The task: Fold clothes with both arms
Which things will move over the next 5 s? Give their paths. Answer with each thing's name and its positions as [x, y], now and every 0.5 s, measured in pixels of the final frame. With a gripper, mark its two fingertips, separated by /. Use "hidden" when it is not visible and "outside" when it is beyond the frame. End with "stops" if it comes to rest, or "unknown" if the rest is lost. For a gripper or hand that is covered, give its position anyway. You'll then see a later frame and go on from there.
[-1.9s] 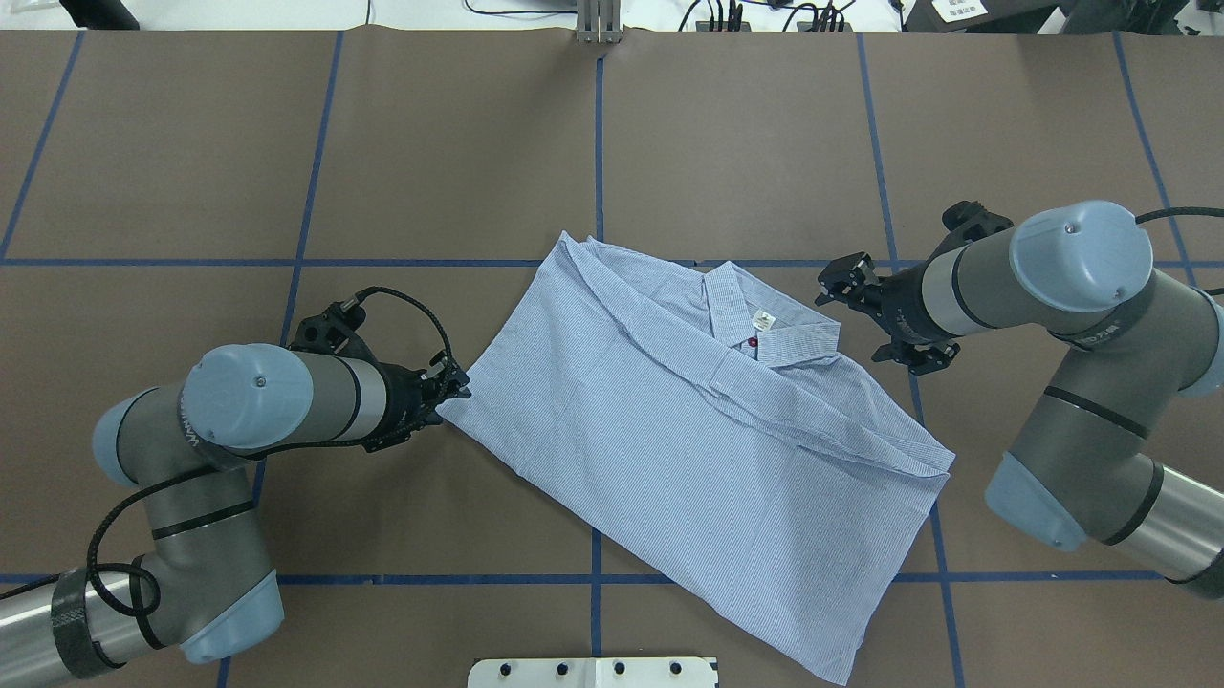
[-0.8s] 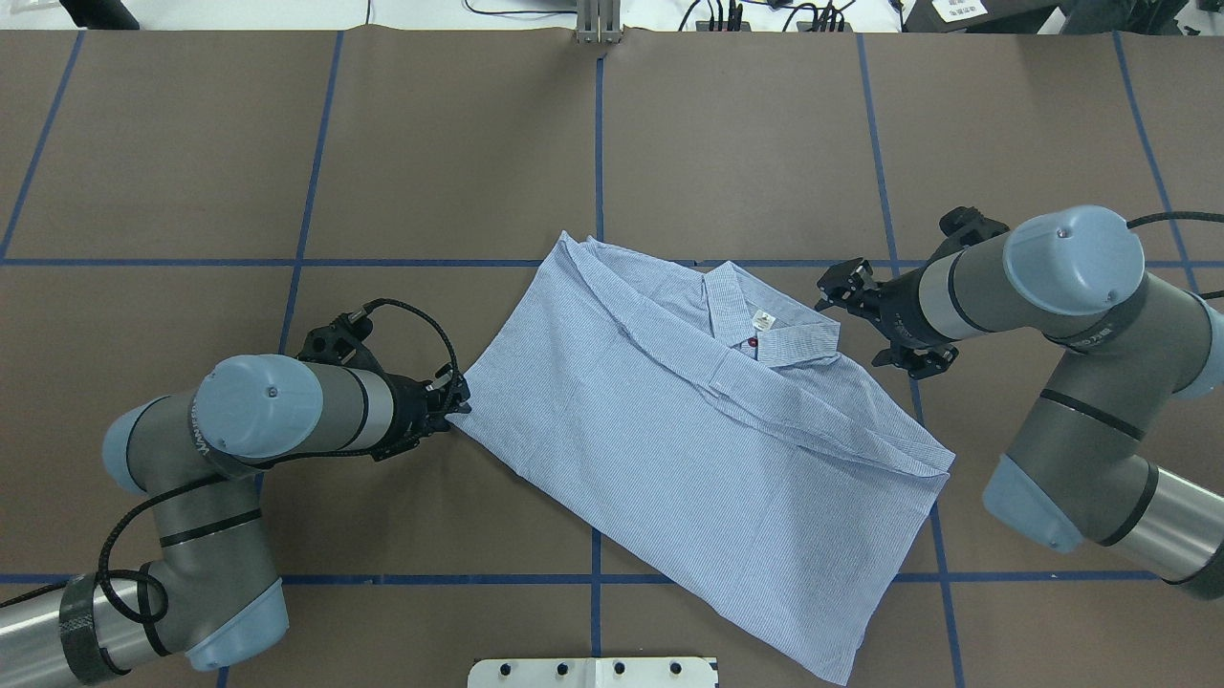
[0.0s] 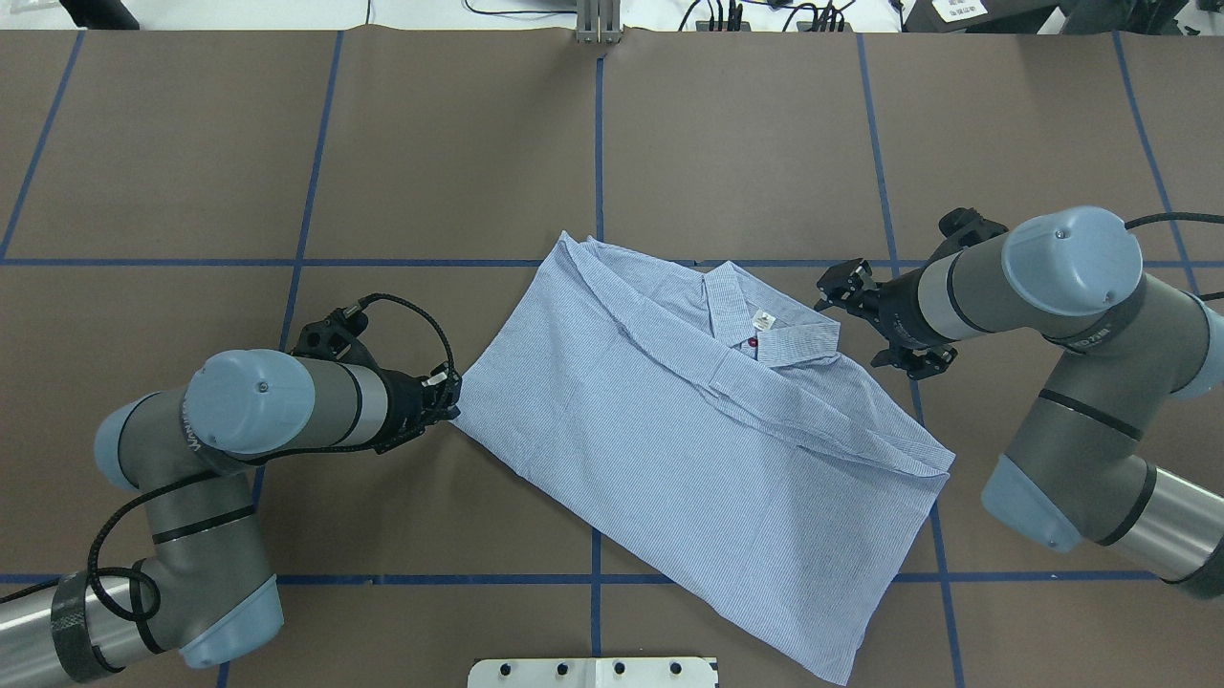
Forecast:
light blue striped shirt: [710, 443] [710, 443] [710, 443] [710, 443] [707, 441] [690, 426] [622, 374] [592, 329] stops
robot's left gripper: [453, 409]/[453, 409] [439, 411]/[449, 403] [425, 423]/[453, 399] [440, 420]/[462, 402] [458, 408]/[458, 407] [440, 355]/[440, 355] [435, 199]/[435, 199] [466, 129]/[466, 129] [469, 117]/[493, 105] [415, 123]/[441, 112] [404, 128]/[430, 117]
robot's right gripper: [821, 307]/[873, 357] [822, 307]/[873, 358] [820, 310]/[872, 360] [820, 311]/[872, 361] [820, 311]/[872, 362] [820, 311]/[871, 362] [808, 306]/[860, 356] [770, 302]/[823, 352] [730, 318]/[784, 365] [695, 367]/[745, 417] [664, 438]/[707, 495]

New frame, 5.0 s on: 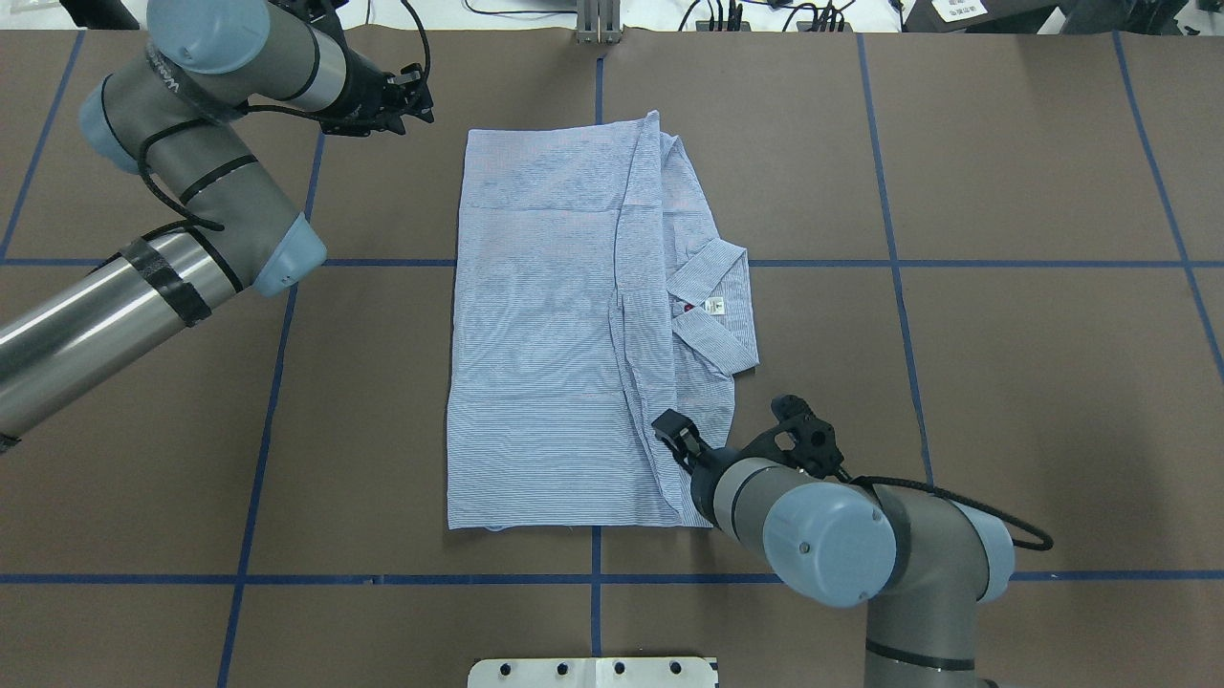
robot's left gripper: [404, 128]/[431, 117] [403, 127]/[429, 116] [403, 127]/[429, 116] [402, 127]/[428, 116] [397, 130]/[423, 119] [395, 131]/[422, 120] [395, 131]/[422, 120] [385, 137]/[411, 126] [375, 145]/[401, 134] [368, 150]/[394, 139] [367, 152]/[394, 140]
robot's right gripper: [666, 431]/[710, 488] [662, 476]/[706, 532] [666, 482]/[708, 534] [669, 486]/[701, 527] [680, 501]/[682, 505] [679, 494]/[680, 495] [640, 467]/[668, 499] [628, 477]/[688, 512] [648, 513]/[705, 505] [659, 496]/[692, 480] [655, 493]/[683, 476]

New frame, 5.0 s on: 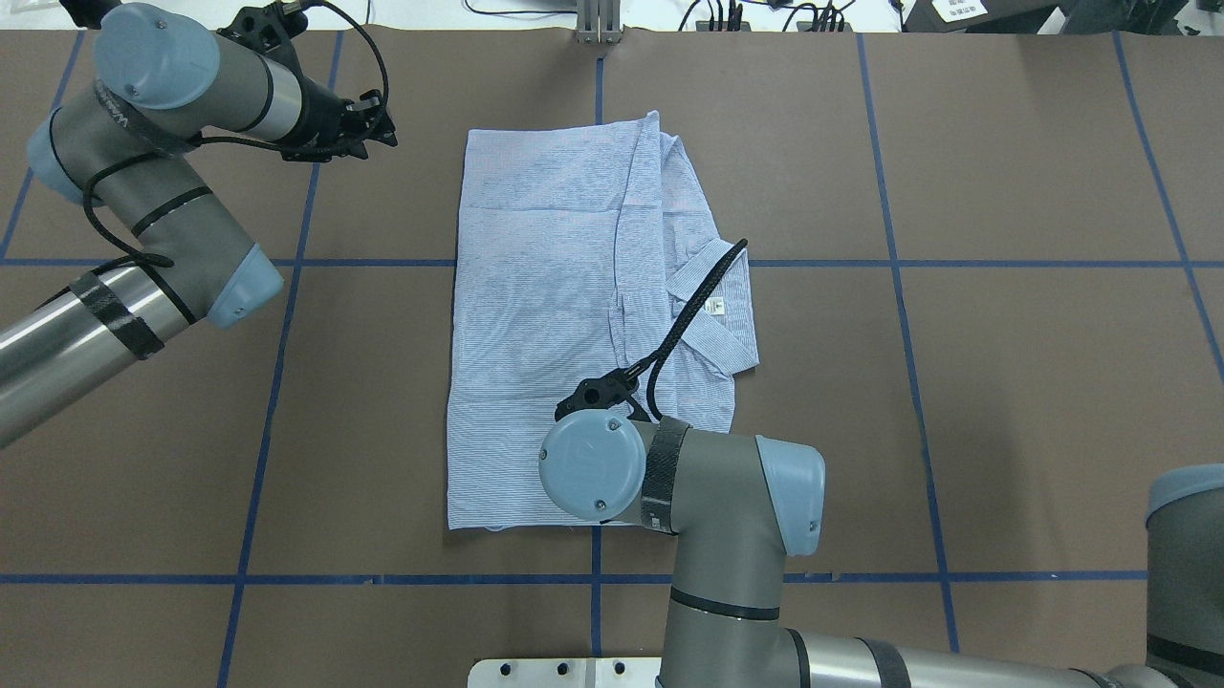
light blue striped shirt: [589, 327] [589, 327] [590, 327] [602, 336] [607, 344] [612, 353] stops
robot's right gripper: [655, 493]/[683, 476] [661, 493]/[685, 479] [683, 484]/[683, 483] [734, 496]/[735, 496] [734, 518]/[737, 518] [719, 497]/[772, 477] [730, 462]/[797, 432] [750, 434]/[818, 403] [691, 405]/[760, 376] [656, 393]/[722, 367] [660, 409]/[724, 381]

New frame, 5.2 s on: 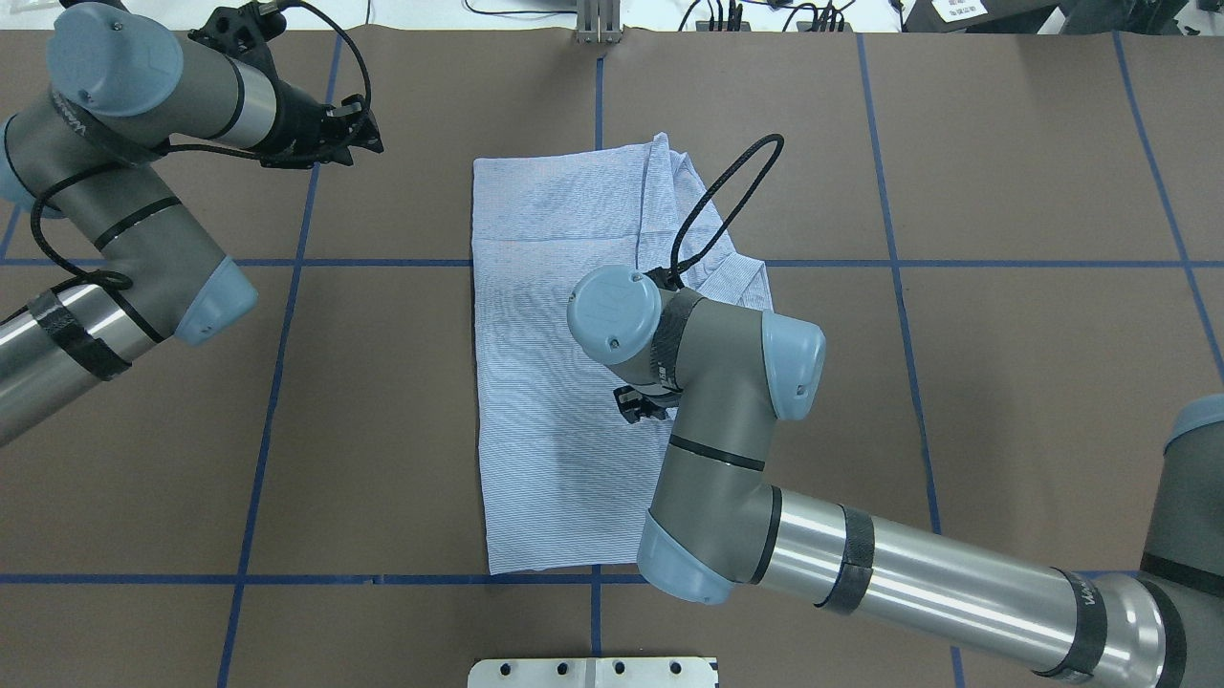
robot's right gripper: [667, 413]/[730, 385] [691, 405]/[754, 377] [753, 392]/[817, 360] [781, 392]/[848, 361] [764, 402]/[839, 389] [710, 435]/[785, 458] [695, 435]/[749, 490] [703, 448]/[749, 508] [709, 465]/[755, 524] [715, 477]/[758, 531] [716, 485]/[749, 525]

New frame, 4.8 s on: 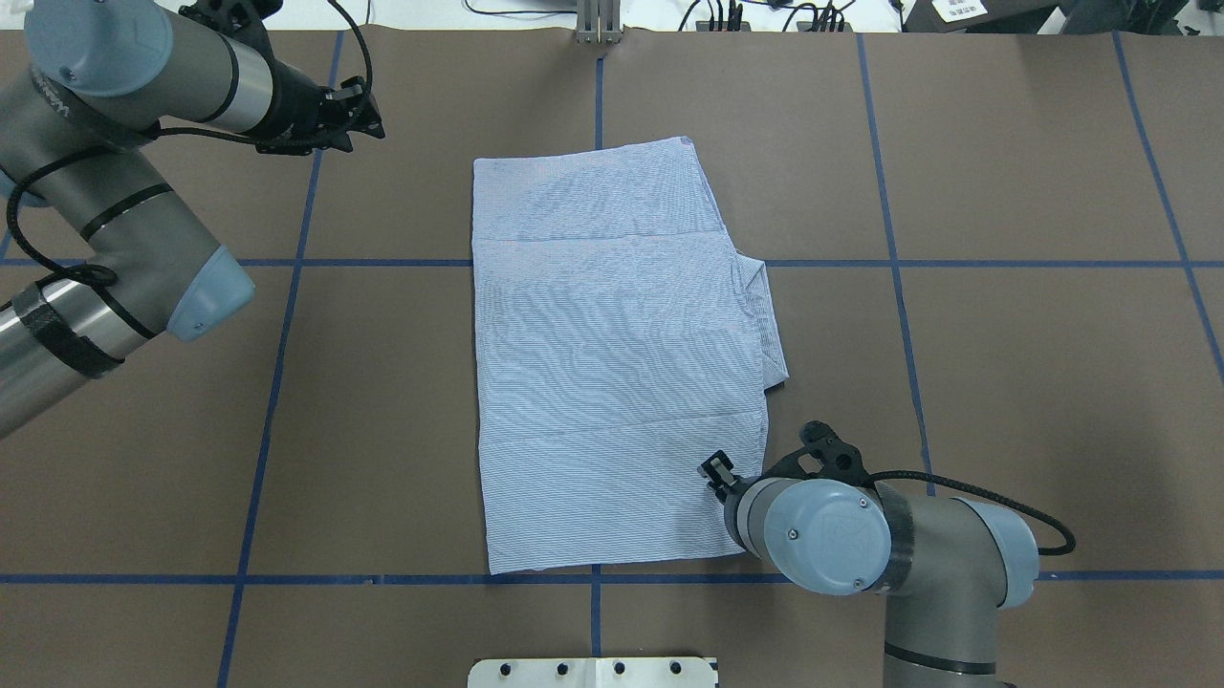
light blue striped shirt: [620, 359] [620, 359] [620, 361] [620, 366] [620, 369] [620, 371] [620, 371] [620, 371] [619, 354] [616, 324] [613, 294]
robot's left gripper: [351, 144]/[381, 131] [351, 143]/[380, 131] [351, 143]/[381, 129] [401, 245]/[427, 223] [424, 434]/[447, 410] [454, 555]/[480, 528] [476, 572]/[499, 548] [493, 559]/[494, 559] [513, 529]/[513, 528] [504, 350]/[505, 349] [496, 215]/[496, 214]
robot's right gripper: [716, 483]/[751, 527] [724, 497]/[736, 513] [727, 504]/[728, 505] [722, 516]/[723, 517] [720, 521]/[722, 523] [719, 522]/[720, 524] [718, 522]/[719, 524] [718, 521]/[719, 523] [726, 507]/[727, 508] [729, 378]/[729, 380] [708, 256]/[709, 257]

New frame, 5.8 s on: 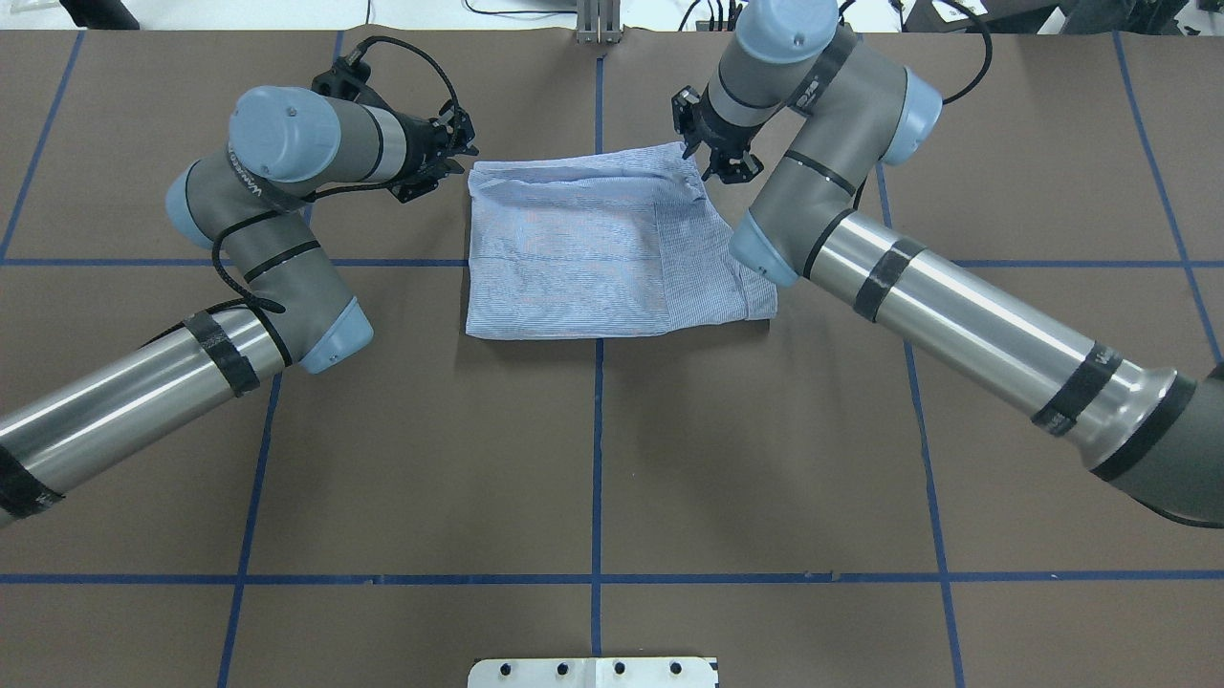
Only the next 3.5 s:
robot's left gripper: [464, 161]/[469, 155] [425, 159]/[464, 112] [352, 174]/[407, 151] [185, 163]/[241, 180] outside/[46, 195] outside outside outside
robot's right gripper: [693, 156]/[709, 174] [712, 84]/[761, 129] [776, 106]/[836, 132] [958, 124]/[1024, 125] [1156, 171]/[1221, 163] [1218, 219]/outside outside outside

